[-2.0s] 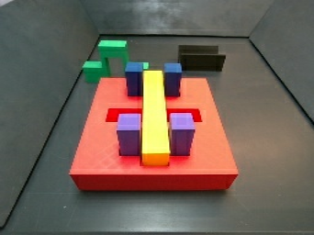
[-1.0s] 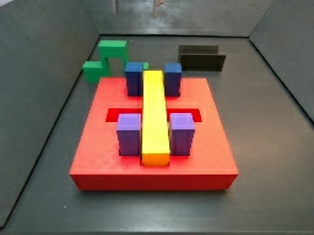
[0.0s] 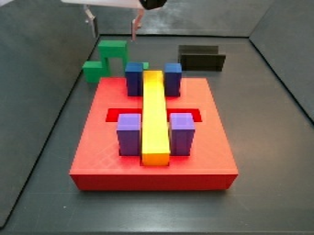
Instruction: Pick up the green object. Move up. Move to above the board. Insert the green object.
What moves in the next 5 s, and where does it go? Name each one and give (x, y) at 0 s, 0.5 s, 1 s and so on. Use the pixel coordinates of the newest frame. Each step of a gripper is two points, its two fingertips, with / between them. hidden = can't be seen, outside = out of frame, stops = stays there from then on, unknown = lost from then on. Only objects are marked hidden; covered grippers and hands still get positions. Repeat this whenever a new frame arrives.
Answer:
green arch-shaped block: (115, 62) (115, 62) (115, 62) (115, 62) (115, 62) (113, 61) (111, 60) (109, 61) (106, 47) (102, 15) hidden
gripper: (132, 39)/(97, 36) (129, 43)/(93, 40) (129, 50)/(94, 48) (128, 53)/(94, 49) (129, 58)/(95, 54) (120, 56)/(105, 54) (118, 55)/(103, 53) (116, 56)/(101, 55) (114, 42)/(98, 41) outside outside

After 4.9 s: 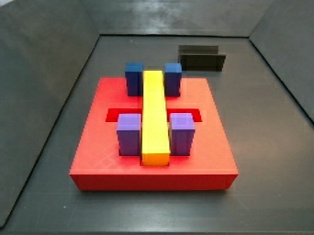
green arch-shaped block: hidden hidden (154, 0) (164, 27) (170, 59) (169, 71) (162, 72) (157, 74) (156, 76) (155, 81) (154, 86)
gripper: outside outside outside (179, 6)/(150, 5) (184, 47)/(157, 46) (182, 61)/(157, 61) (172, 62)/(147, 61) (167, 62)/(142, 61) (169, 66)/(144, 65) (167, 71)/(143, 70) (166, 78)/(142, 76)

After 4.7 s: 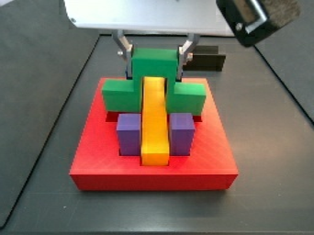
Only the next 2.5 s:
green arch-shaped block: (154, 83) (154, 87) (153, 91) (154, 98) (155, 106) (155, 110)
gripper: (166, 75)/(142, 73) (165, 79)/(141, 77) (165, 82)/(141, 81) (166, 85)/(142, 85) (167, 96)/(144, 95) (166, 106)/(145, 105)

